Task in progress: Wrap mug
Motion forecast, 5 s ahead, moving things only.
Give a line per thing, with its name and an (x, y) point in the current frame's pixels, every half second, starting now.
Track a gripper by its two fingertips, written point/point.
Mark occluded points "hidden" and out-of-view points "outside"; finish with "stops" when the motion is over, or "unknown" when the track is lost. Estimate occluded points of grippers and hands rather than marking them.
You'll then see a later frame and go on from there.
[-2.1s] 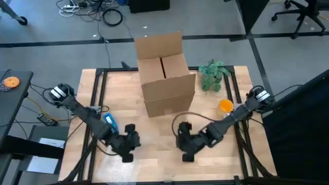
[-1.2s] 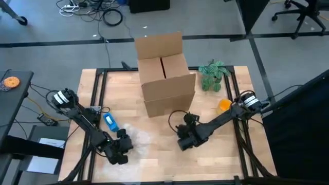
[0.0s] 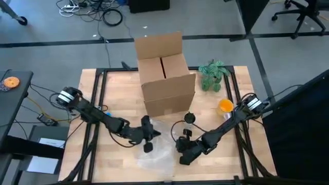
clear bubble wrap sheet: (158, 149) (153, 146) (156, 146) (160, 148) (162, 151) (163, 152) (166, 153) stops
left gripper: (161, 133)/(161, 135) (155, 129)/(155, 130) (155, 127)/(155, 128) (150, 128)/(150, 129) (149, 135)/(149, 137) (149, 142)/(149, 143) (136, 136)/(137, 138) (146, 150)/(147, 152) (152, 154)/(152, 157) stops
right gripper: (177, 140)/(176, 147) (175, 143)/(173, 146) (170, 144)/(169, 146) (179, 145)/(178, 146) (181, 144)/(180, 146) (176, 145)/(176, 147) (184, 144)/(184, 148) (192, 135)/(191, 139) (209, 106)/(207, 111) (217, 103)/(216, 108) (223, 107)/(222, 111)

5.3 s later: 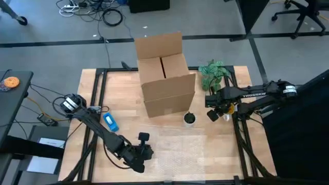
orange mug: (225, 107) (209, 122) (181, 142) (167, 148) (166, 146) (168, 148) (168, 150) (166, 150) (163, 150) stops
left gripper: (153, 152)/(153, 153) (147, 146)/(148, 148) (143, 146)/(144, 148) (139, 151)/(139, 153) (138, 155)/(138, 157) (138, 155)/(139, 157) stops
right gripper: (226, 109)/(225, 114) (212, 121)/(211, 124) (184, 143)/(182, 147) (170, 151)/(169, 154) (169, 149)/(170, 152) (172, 150)/(173, 153) (172, 152)/(174, 154) (170, 152)/(172, 154) (167, 152)/(170, 155) (171, 145)/(174, 149) (180, 133)/(183, 139)

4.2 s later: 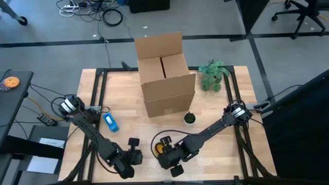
left gripper: (140, 155)/(140, 157) (140, 154)/(141, 156) (141, 154)/(141, 156) (144, 153)/(145, 156) (147, 153)/(147, 156) (151, 152)/(149, 159) (163, 147)/(161, 152) (170, 143)/(169, 148) (171, 143)/(170, 148) (172, 140)/(171, 145) (174, 136)/(172, 142)
right gripper: (166, 152)/(169, 155) (175, 140)/(178, 145) (183, 129)/(186, 135) (197, 127)/(196, 132) (190, 135)/(189, 140) (178, 141)/(177, 143) (186, 135)/(185, 138) (191, 131)/(190, 134) (193, 128)/(192, 130) (188, 131)/(187, 133) (178, 138)/(178, 139)

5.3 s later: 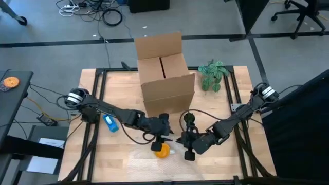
left gripper: (174, 134)/(173, 141) (175, 138)/(173, 146) (177, 137)/(173, 143) (174, 137)/(172, 141) (173, 135)/(173, 137) (174, 133)/(174, 135) (173, 134)/(173, 135) (173, 135)/(172, 136) (172, 136)/(171, 138) (170, 139)/(170, 140) (168, 144)/(168, 146)
right gripper: (176, 140)/(176, 142) (175, 139)/(175, 140) (173, 141)/(173, 143) (179, 149)/(180, 154) (193, 155)/(192, 160) (199, 159)/(197, 163) (200, 160)/(198, 164) (202, 160)/(200, 164) (200, 163)/(198, 168) (198, 165)/(197, 171) (195, 166)/(194, 168)

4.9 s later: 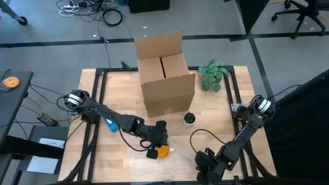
orange mug: (162, 150) (162, 150) (162, 150) (161, 151) (160, 151) (159, 150) (158, 149) (156, 148) stops
clear bubble wrap sheet: (162, 156) (160, 156) (159, 156) (157, 156) (155, 156) (153, 155) (152, 155) stops
left gripper: (169, 143)/(168, 145) (166, 147)/(166, 149) (164, 152)/(163, 153) (163, 153)/(162, 155) (163, 153)/(162, 155) (162, 153)/(161, 156) (160, 154)/(159, 156) (159, 153)/(157, 155) (161, 149)/(160, 154) (159, 145)/(158, 154) (153, 143)/(152, 153)
right gripper: (196, 166)/(195, 169) (188, 166)/(187, 168) (179, 166)/(179, 168) (171, 163)/(171, 164) (166, 155)/(166, 157) (163, 149)/(163, 151) (162, 146)/(162, 147) (160, 144)/(160, 146) stops

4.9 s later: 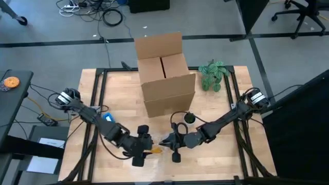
clear bubble wrap sheet: (150, 155) (150, 155) (150, 155) (150, 155) (150, 155) (149, 154) (149, 154) (150, 154) (150, 154) (159, 152) (163, 151)
left gripper: (154, 143)/(153, 153) (148, 141)/(148, 151) (152, 140)/(152, 149) (156, 139)/(156, 149) (155, 139)/(155, 149) (143, 133)/(142, 143) (142, 134)/(142, 144) (144, 137)/(145, 146) (147, 141)/(148, 149) (159, 136)/(160, 144) (164, 135)/(164, 143)
right gripper: (158, 143)/(158, 144) (158, 144)/(158, 145) (158, 142)/(158, 144) (156, 142)/(156, 143) (153, 142)/(153, 144) (155, 140)/(155, 142) (155, 139)/(155, 141) (155, 138)/(155, 140) (155, 138)/(155, 140) (159, 136)/(159, 138) (161, 136)/(161, 138)

